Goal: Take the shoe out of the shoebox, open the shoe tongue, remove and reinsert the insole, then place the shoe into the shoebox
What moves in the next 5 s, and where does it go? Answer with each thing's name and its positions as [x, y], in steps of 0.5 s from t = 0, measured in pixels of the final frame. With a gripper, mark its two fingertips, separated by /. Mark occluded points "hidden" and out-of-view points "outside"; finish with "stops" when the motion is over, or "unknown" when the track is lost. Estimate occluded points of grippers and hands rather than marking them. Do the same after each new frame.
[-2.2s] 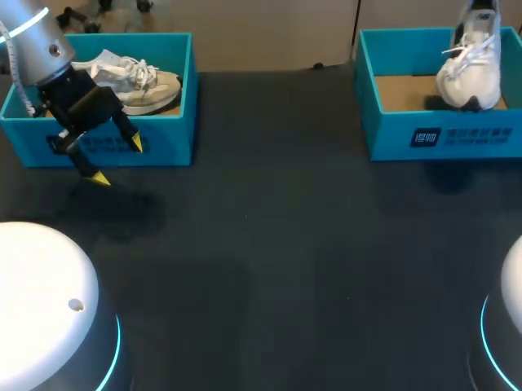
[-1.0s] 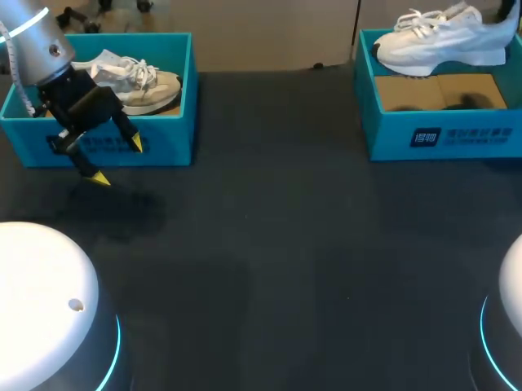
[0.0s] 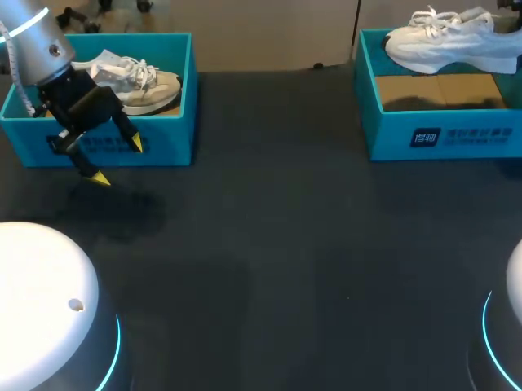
white sneaker: [458, 43] [460, 53] [463, 65] [464, 71] [463, 73] [463, 80] [462, 86] [460, 90] [458, 93] stops
robot's right gripper: outside outside outside outside outside outside outside outside [520, 101]/outside [519, 103]/outside [516, 103]/[520, 102]

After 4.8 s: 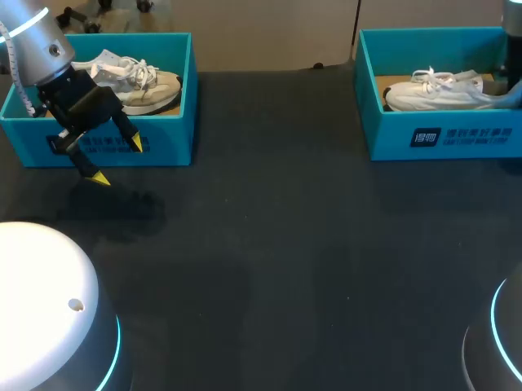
white sneaker: [455, 95] [453, 93] [453, 99] [453, 101] [453, 104] [453, 106] [453, 109] stops
robot's right gripper: [517, 105]/[520, 105] [516, 98]/[520, 97] [516, 102]/[520, 102] [516, 101]/[520, 100] [515, 104]/[520, 103] [516, 108]/[520, 107] [512, 115]/[517, 114] [511, 118]/[516, 117] [509, 119]/[517, 118] [504, 116]/outside [494, 105]/outside

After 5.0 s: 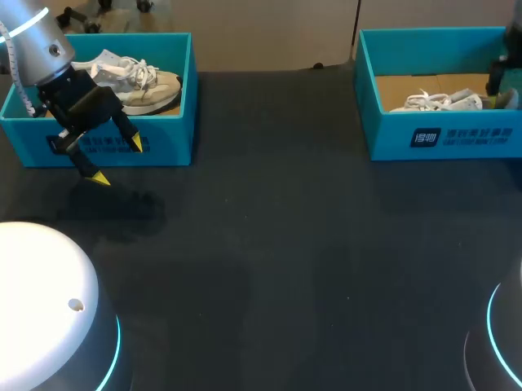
robot's left gripper: [136, 153]/[108, 183] [136, 153]/[108, 183] [136, 153]/[108, 183] [136, 153]/[108, 183] [133, 145]/[105, 175] [98, 114]/[59, 140] [76, 81]/[35, 100] [77, 70]/[36, 86] [70, 66]/[30, 75] [64, 51]/[25, 56] [64, 49]/[26, 53]
robot's right gripper: [494, 105]/outside [492, 87]/outside [476, 86]/[519, 82] stops

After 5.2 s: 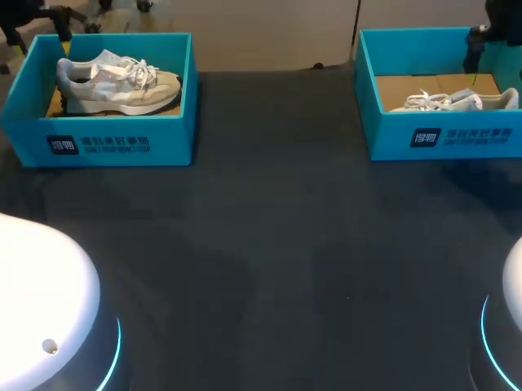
white sneaker: [117, 86] [117, 86] [117, 86] [117, 86] [117, 86] [117, 86] [118, 86] [120, 86] [119, 83] [109, 66] [100, 45]
robot's left gripper: [64, 50]/[26, 53] [70, 59]/[33, 59] [76, 67]/[41, 64] [75, 73]/[45, 70] [78, 80]/[49, 78] [81, 83]/[51, 81] [79, 88]/[54, 87] [73, 90]/[61, 89] [68, 88]/[61, 87] [58, 71]/[51, 70] [47, 50]/[39, 50]

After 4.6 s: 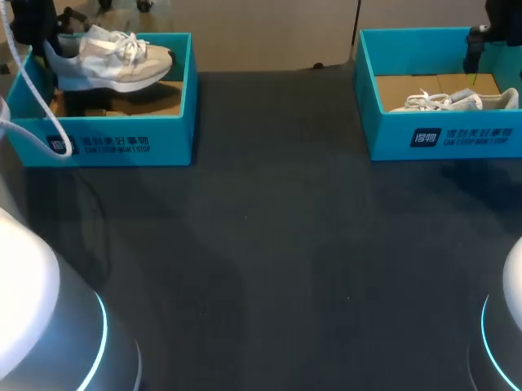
white sneaker: [107, 62] [98, 41] [91, 27] [84, 13] [84, 15] [87, 22] [97, 37] [133, 85] [175, 137] [210, 175] [222, 186]
robot's left gripper: [55, 67]/[48, 66] [45, 46]/[37, 46] [29, 24]/[21, 23] [18, 11]/[9, 10] [15, 17]/[6, 16] [16, 22]/[7, 21] [14, 37]/[4, 37] [51, 88]/[40, 87] [88, 132]/[78, 131] [120, 168]/[110, 167] [134, 182]/[123, 182]

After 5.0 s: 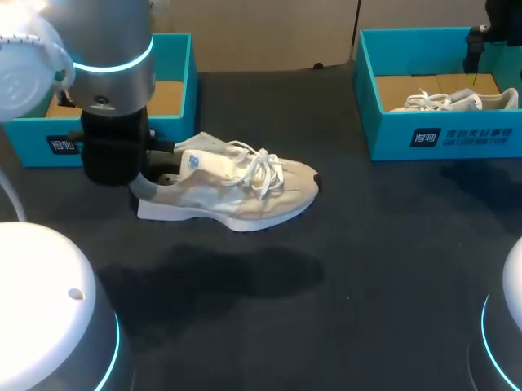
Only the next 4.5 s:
white sneaker: [222, 186] [247, 207] [273, 228] [295, 250] [297, 273] [302, 276] [308, 269] stops
robot's left gripper: [134, 182]/[123, 182] [154, 204]/[144, 203] [183, 227]/[174, 227] [212, 238]/[203, 237] [216, 256]/[208, 254] [222, 262]/[213, 260] [229, 260]/[220, 259] [230, 260]/[222, 259] [234, 265]/[225, 264] [249, 264]/[220, 261]

